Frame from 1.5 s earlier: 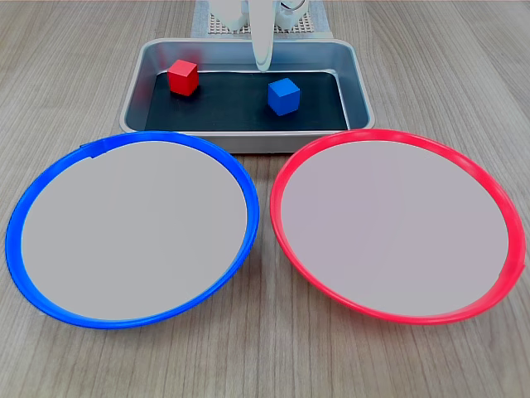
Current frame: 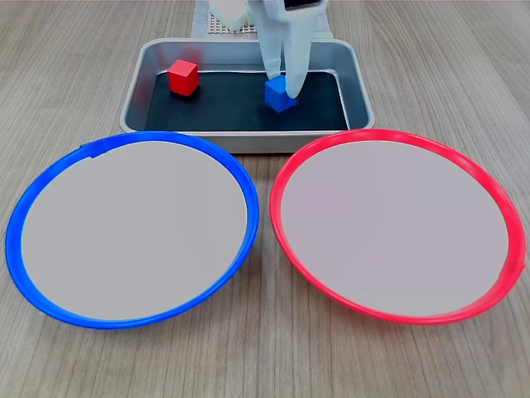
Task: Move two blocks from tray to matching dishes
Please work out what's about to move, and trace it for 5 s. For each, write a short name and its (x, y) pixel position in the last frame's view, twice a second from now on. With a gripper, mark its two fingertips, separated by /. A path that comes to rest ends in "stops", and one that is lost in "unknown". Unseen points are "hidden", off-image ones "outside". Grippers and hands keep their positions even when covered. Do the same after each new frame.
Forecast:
blue block: (281, 94) (229, 90) (153, 135) (150, 246) (150, 269) stops
red block: (183, 78) (183, 78) (183, 78) (183, 78) (183, 78) (183, 78) (184, 76) (261, 122) (388, 199) (387, 233) (386, 260)
white robot gripper: (292, 97)/(274, 80) (230, 107)/(227, 85) (153, 96)/(167, 81) (175, 62)/(182, 61) (196, 69)/(198, 70) (180, 67)/(189, 56) (177, 78)/(187, 62) (258, 134)/(258, 108) (395, 217)/(377, 177) (316, 134)/(309, 121) (253, 67)/(255, 75)

